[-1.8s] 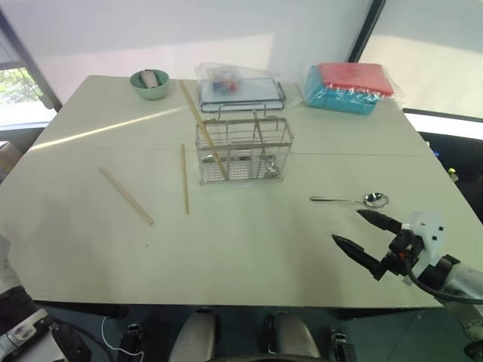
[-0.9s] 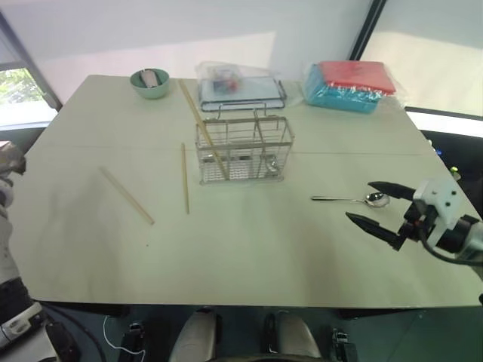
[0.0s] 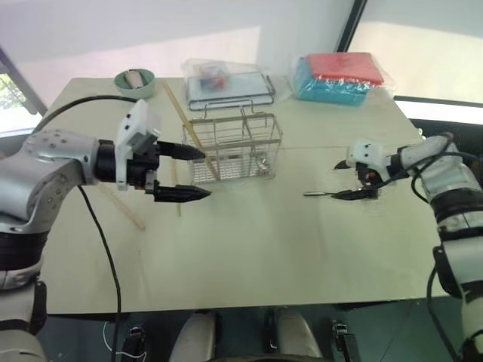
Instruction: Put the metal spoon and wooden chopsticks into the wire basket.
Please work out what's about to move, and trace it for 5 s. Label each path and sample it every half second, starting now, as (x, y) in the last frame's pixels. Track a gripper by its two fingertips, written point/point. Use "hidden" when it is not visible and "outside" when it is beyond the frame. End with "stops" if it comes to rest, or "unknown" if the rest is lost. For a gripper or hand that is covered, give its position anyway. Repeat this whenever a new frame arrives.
metal spoon: (343, 194) (343, 194) (342, 195) (320, 105) (276, 70) (253, 112) (254, 140) (260, 141) (265, 142) stops
wooden chopstick: (115, 201) (115, 201) (115, 201) (115, 201) (115, 201) (115, 201) (115, 201) (121, 198) (125, 195) (126, 194) (128, 189)
wooden chopstick: (174, 180) (174, 180) (174, 180) (174, 180) (174, 180) (174, 180) (174, 180) (181, 178) (185, 177) stops
left gripper: (206, 156)/(212, 193) (208, 150)/(215, 187) (207, 137)/(217, 173) (191, 107)/(207, 141) (180, 90)/(201, 122) (172, 83)/(194, 116) (99, 65)/(131, 72) (58, 116)/(89, 108) (81, 170)/(104, 163) (100, 175)/(112, 170) (104, 167)/(109, 165)
right gripper: (334, 168)/(331, 196) (339, 188)/(338, 203) (340, 192)/(339, 196) (320, 110)/(318, 116) (277, 77)/(274, 82) (261, 86)/(243, 98) (297, 83)/(276, 119) (304, 132)/(296, 176) (295, 175)/(289, 217) (296, 179)/(288, 221) (298, 178)/(289, 219)

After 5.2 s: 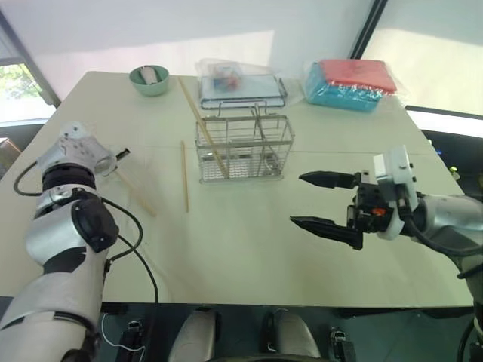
wooden chopstick: (128, 186) (138, 5) (211, 66) (202, 121) stops
wooden chopstick: (185, 177) (185, 177) (185, 177) (185, 177) (185, 177) (185, 177) (185, 177) (183, 177) (162, 157) (118, 67) (191, 50)
left gripper: (104, 164)/(109, 161) outside (214, 2)/(220, 2) (205, 38)/(239, 46) outside (143, 119)/(173, 118) (166, 159)/(192, 158) (175, 160)/(187, 159) (156, 138)/(162, 138) (106, 45)/(112, 43) (183, 15)/(189, 14)
right gripper: (298, 177)/(290, 218) (300, 179)/(291, 218) (307, 183)/(293, 219) (310, 174)/(294, 210) (305, 171)/(290, 206) (295, 170)/(281, 206) (294, 177)/(279, 213) (291, 180)/(276, 215) stops

